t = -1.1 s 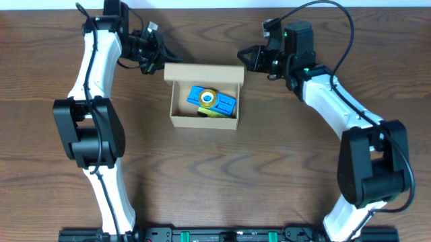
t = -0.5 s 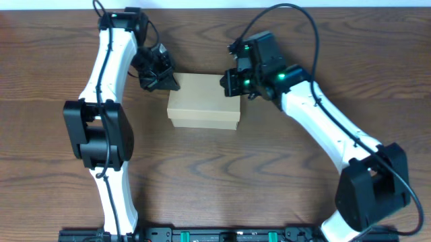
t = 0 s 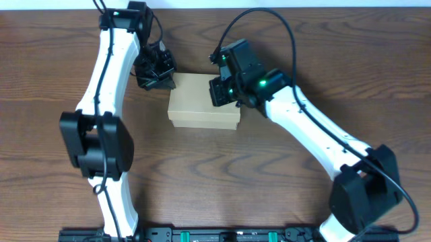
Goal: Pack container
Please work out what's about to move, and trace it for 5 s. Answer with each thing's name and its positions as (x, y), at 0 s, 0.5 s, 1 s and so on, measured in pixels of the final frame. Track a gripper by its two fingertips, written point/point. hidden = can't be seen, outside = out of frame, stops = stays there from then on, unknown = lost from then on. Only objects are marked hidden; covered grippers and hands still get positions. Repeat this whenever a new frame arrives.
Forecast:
tan cardboard box with lid: (204, 101) (205, 102) (208, 103) (216, 100) (220, 98) stops
robot's left gripper: (174, 88)/(174, 88) (158, 86)/(159, 86) (157, 87)/(157, 87) (139, 86)/(171, 72) (131, 79)/(167, 68) (116, 119)/(154, 111) (115, 175)/(151, 173) (117, 187)/(151, 185) (97, 171)/(136, 167) (107, 161)/(144, 160) (111, 163)/(145, 162)
robot's right gripper: (212, 90)/(212, 90) (207, 105)/(207, 105) (211, 108)/(211, 108) (193, 105)/(223, 91) (221, 89)/(254, 67) (268, 132)/(302, 108) (287, 177)/(321, 152) stops

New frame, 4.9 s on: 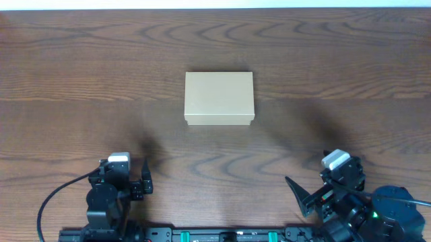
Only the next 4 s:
robot's right gripper: (287, 178)/(322, 153) (287, 178)/(322, 153) (288, 178)/(322, 154) (294, 164)/(331, 151) (299, 160)/(333, 157) (296, 163)/(330, 160) stops

